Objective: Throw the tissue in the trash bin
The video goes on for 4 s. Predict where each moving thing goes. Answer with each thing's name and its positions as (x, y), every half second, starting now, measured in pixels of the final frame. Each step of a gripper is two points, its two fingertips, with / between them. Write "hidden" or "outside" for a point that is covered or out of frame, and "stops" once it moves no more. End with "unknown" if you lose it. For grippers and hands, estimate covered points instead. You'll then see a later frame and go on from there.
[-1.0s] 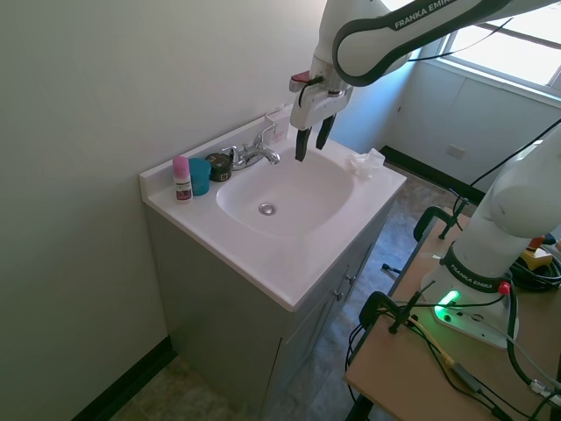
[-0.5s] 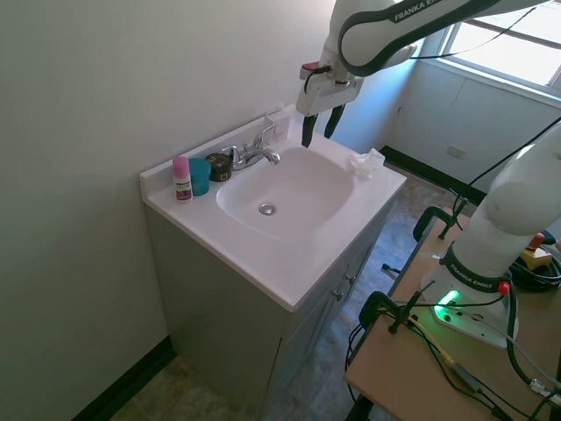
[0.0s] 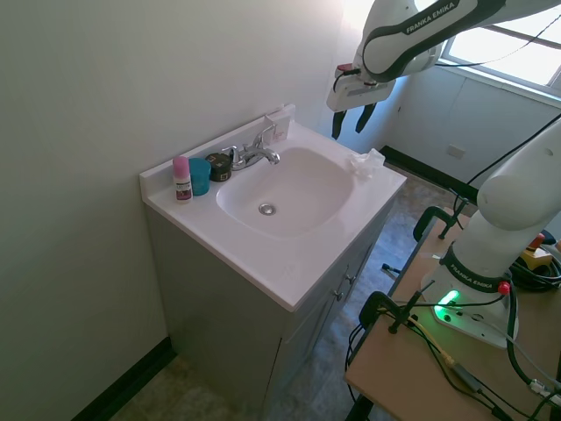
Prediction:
crumpled white tissue: (366, 163) (366, 163) (366, 164) (359, 163) (359, 151) (361, 132) (362, 115) (355, 137) (353, 147)
robot gripper: (335, 139)/(358, 132) (352, 159)/(375, 153) (349, 167)/(372, 161) (350, 169)/(366, 163) (353, 155)/(364, 150) (359, 133)/(365, 131) (361, 114)/(365, 114) (356, 132)/(360, 132) (354, 140)/(359, 141)

